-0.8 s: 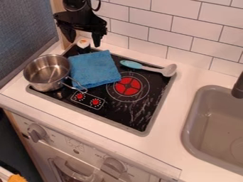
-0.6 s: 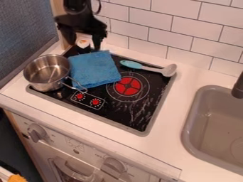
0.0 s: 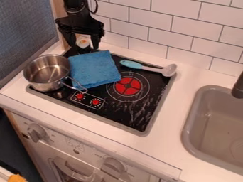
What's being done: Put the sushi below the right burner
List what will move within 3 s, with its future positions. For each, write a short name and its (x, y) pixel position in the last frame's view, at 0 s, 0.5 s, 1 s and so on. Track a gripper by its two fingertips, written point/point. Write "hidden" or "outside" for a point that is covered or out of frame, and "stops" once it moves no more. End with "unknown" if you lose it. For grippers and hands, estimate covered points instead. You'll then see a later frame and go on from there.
toy sushi roll: (84, 46) (84, 46) (84, 45) (85, 43) (86, 42) (100, 70) (114, 98)
black robot gripper: (73, 47)/(96, 49) (75, 51)/(95, 51) (77, 49)/(95, 50) (79, 48)/(94, 49) (81, 46)/(94, 48) (94, 74)/(108, 76) (107, 101)/(123, 104)

